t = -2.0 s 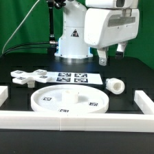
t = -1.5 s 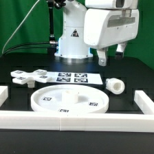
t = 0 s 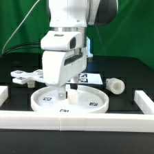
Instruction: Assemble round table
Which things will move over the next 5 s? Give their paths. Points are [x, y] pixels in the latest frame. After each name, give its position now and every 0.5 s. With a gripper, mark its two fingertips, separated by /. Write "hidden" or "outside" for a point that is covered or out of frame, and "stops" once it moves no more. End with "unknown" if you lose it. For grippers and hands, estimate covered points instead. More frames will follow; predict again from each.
white round tabletop: [70, 100] [70, 100] [69, 101] [82, 103] [94, 104] [102, 104] stops
gripper: [64, 98]/[73, 91] [65, 102]/[74, 94] [67, 101]/[72, 96] [67, 101]/[73, 96] [95, 104]/[97, 98] [101, 104]/[104, 98] [94, 97]/[100, 89] [111, 77]/[124, 73] [130, 76]/[143, 72] [124, 76]/[137, 72] [121, 75]/[135, 71]

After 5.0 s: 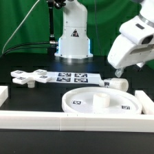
white cylindrical table leg: [115, 85] [115, 85] [115, 85] [115, 85] [115, 85] [115, 85] [114, 75] [113, 68] [113, 70] [113, 65] [117, 64]
gripper: [121, 75]/[135, 71] [114, 76]/[128, 70] [112, 78]/[126, 72] [110, 80]/[125, 76] [110, 84]/[125, 81] [113, 86]/[122, 84] [112, 81]/[122, 79] [110, 67]/[120, 65] [110, 67]/[120, 66] [108, 65]/[119, 64] [112, 59]/[124, 58]

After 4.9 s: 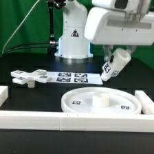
white cylindrical table leg: [116, 64] [118, 63] [110, 67] [110, 69] [111, 73] [112, 75] [100, 72] [95, 68] [96, 68] [101, 67] [101, 71]
gripper: [111, 63]/[122, 62] [112, 58]/[124, 58] [104, 61]/[116, 62] [103, 63]/[115, 64] [104, 68]/[116, 68] [106, 70]/[118, 70] [92, 65]/[105, 66] [88, 66]/[102, 67] [88, 63]/[102, 62] [93, 62]/[108, 62] [94, 65]/[108, 65]

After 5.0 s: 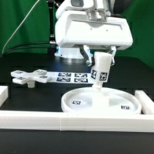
white cylindrical table leg: [101, 71] [104, 75] [106, 78] [104, 80] [102, 81] stops
gripper: [94, 65]/[108, 65] [98, 70]/[112, 69] [98, 74]/[112, 73] [95, 77]/[111, 76] [90, 69]/[112, 68] [88, 59]/[110, 59] [94, 60]/[115, 59] [101, 60]/[122, 55] [98, 61]/[118, 57] [95, 66]/[116, 61] [91, 73]/[112, 68]

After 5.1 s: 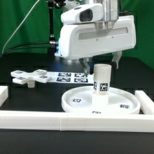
gripper: [91, 74]/[112, 69] [95, 75]/[108, 71] [94, 74]/[109, 72] [93, 74]/[109, 72] [93, 73]/[109, 73] [93, 73]/[108, 73] [96, 72]/[109, 73] [101, 72]/[111, 74] [108, 72]/[111, 75] [104, 71]/[113, 74] [99, 73]/[116, 73]

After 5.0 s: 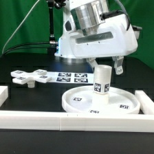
gripper: [99, 73]/[116, 73] [92, 76]/[116, 73] [90, 78]/[116, 72] [91, 78]/[115, 71] [96, 79]/[114, 72] [100, 79]/[109, 72] [103, 80]/[104, 74] [103, 79]/[101, 76] [102, 79]/[101, 76] [100, 79]/[103, 76] [98, 79]/[106, 76]

